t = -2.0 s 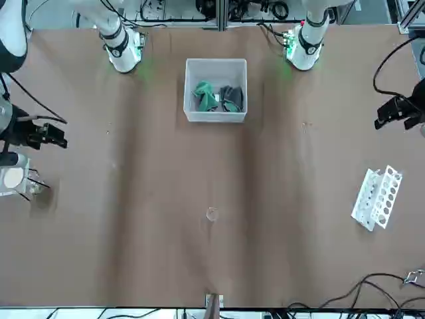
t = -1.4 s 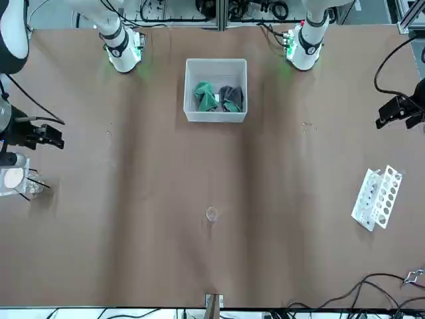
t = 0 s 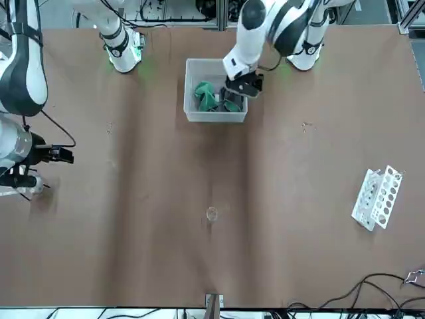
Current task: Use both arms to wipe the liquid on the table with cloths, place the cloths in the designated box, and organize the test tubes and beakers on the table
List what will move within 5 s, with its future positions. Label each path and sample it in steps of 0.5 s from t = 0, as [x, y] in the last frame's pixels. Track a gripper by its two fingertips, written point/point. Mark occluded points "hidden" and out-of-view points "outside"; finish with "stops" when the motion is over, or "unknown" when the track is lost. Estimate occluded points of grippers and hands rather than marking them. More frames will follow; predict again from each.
green cloth: [205, 96] [205, 96] [205, 96] [205, 96] [205, 96] [205, 97] [206, 98] [206, 99] [206, 100] [206, 101] [184, 109]
dark gray and green cloth: [231, 99] [231, 99] [231, 100] [231, 101] [231, 101] [242, 110] [262, 124] [277, 130] [282, 126] [288, 121] [301, 123]
left gripper: [73, 163]/[73, 157] [89, 154]/[89, 148] [116, 138]/[117, 132] [135, 127]/[137, 119] [141, 121]/[143, 113] [156, 111]/[162, 104] [177, 97]/[189, 93] [193, 91]/[207, 89] [199, 97]/[210, 95] [206, 103]/[213, 100] [185, 112]/[191, 109]
right gripper: [238, 95]/[227, 87] [238, 100]/[222, 96] [236, 103]/[224, 99] [235, 105]/[225, 102] [232, 106]/[226, 103] [243, 115]/[239, 112] [263, 130]/[260, 127] [278, 137]/[275, 133] [285, 131]/[282, 127] [292, 126]/[289, 121] [304, 127]/[302, 123]

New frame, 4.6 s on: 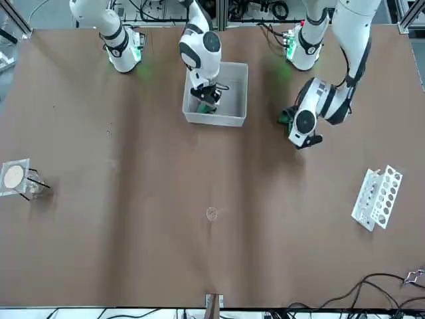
green cloth: [206, 101] [178, 111] [151, 121] [126, 133] [115, 148] [98, 153] [102, 155] [119, 154] [126, 158] [125, 164] [140, 160]
dark gray and green cloth: [290, 120] [304, 123] [319, 126] [327, 129] [303, 135] [296, 138] [309, 134] [326, 133] [315, 124] [287, 111] [261, 103]
left gripper: [207, 104]/[214, 102] [180, 114]/[185, 111] [152, 124]/[156, 120] [128, 134]/[131, 130] [116, 148]/[117, 144] [95, 153]/[95, 148] [99, 154]/[99, 150] [118, 154]/[118, 150] [125, 158]/[125, 153] [124, 164]/[124, 160] [140, 161]/[140, 156]
right gripper: [293, 125]/[291, 120] [307, 128]/[305, 123] [320, 131]/[318, 126] [327, 135]/[325, 130] [305, 140]/[303, 135] [298, 142]/[295, 138] [311, 138]/[309, 133] [329, 136]/[327, 131] [319, 125]/[317, 121] [290, 108]/[287, 105] [265, 97]/[261, 94]

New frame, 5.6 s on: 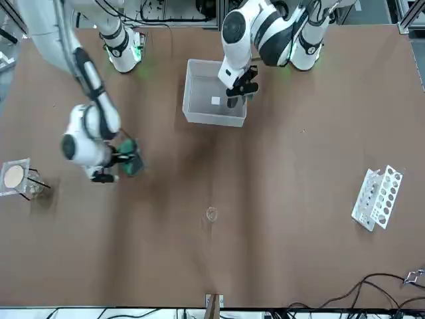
green cloth: [131, 157] [123, 151] [114, 146] [142, 119] [182, 89] [195, 91] [199, 99] stops
dark gray and green cloth: [238, 96] [236, 100] [235, 104] stops
left gripper: [129, 159]/[129, 155] [121, 155]/[121, 150] [114, 150]/[114, 145] [144, 121]/[145, 116] [185, 87]/[187, 83] [190, 78]/[201, 76] [184, 93]/[194, 86] [171, 126]/[175, 111] [157, 153]/[165, 134] [142, 180]/[155, 156] [132, 190]/[142, 162]
right gripper: [241, 91]/[236, 88] [243, 103]/[235, 99] [244, 115]/[234, 109] [238, 147]/[231, 140] [228, 185]/[226, 176] [222, 204]/[220, 194] [216, 212]/[214, 202] [214, 212]/[212, 203] [216, 212]/[215, 205] stops

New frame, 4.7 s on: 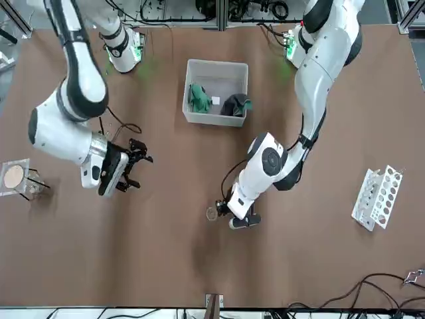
clear glass test tube: [218, 211] [217, 209] [223, 189] [273, 178] [334, 173] [380, 169] [399, 168] [397, 171] [394, 175] stops
left gripper: [139, 187]/[153, 161] [127, 193]/[135, 163] [142, 195]/[143, 163] [172, 209]/[172, 179] [191, 216]/[193, 189] [200, 221]/[204, 195] [205, 224]/[210, 199] [209, 224]/[214, 199] [213, 224]/[218, 200] [213, 225]/[219, 203] [212, 226]/[217, 208]
right gripper: [218, 213]/[217, 207] [217, 209]/[216, 204] [226, 188]/[224, 183] [274, 180]/[272, 175] [336, 176]/[334, 171] [385, 171]/[383, 167] [408, 171]/[406, 166] [406, 177]/[403, 171] [403, 183]/[401, 177] [398, 175]/[395, 169] [389, 158]/[387, 151]

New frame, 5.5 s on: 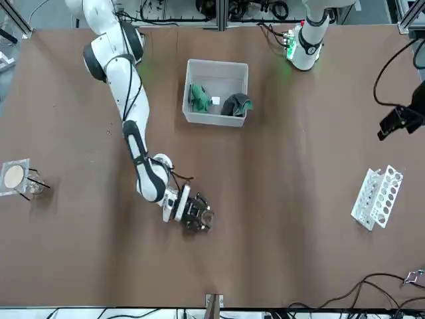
small clear glass beaker: [207, 218] [179, 233] [149, 232] [116, 218] [78, 193] [44, 175] [29, 170] [19, 168] [11, 165] [10, 168] [10, 170]
left gripper: [210, 228]/[214, 213] [182, 243]/[188, 229] [155, 242]/[159, 227] [125, 227]/[127, 211] [88, 201]/[89, 185] [55, 184]/[57, 168] [39, 179]/[42, 164] [27, 177]/[32, 162] [17, 175]/[24, 161] [14, 179]/[22, 165] [10, 182]/[21, 164]
right gripper: [381, 140]/[379, 134] [368, 131]/[366, 124] [357, 126]/[356, 119] [352, 127]/[351, 119] [352, 128]/[351, 120] [353, 128]/[351, 120] [352, 128]/[350, 120] stops

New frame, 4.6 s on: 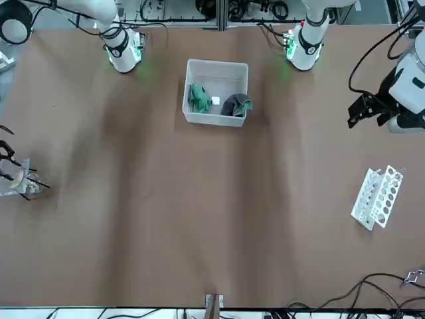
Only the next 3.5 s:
left gripper: [13, 179]/[21, 165] [9, 183]/[21, 163] [4, 182]/[19, 159] outside outside [29, 197]/[37, 168] [36, 181]/[41, 163] [44, 165]/[44, 158]

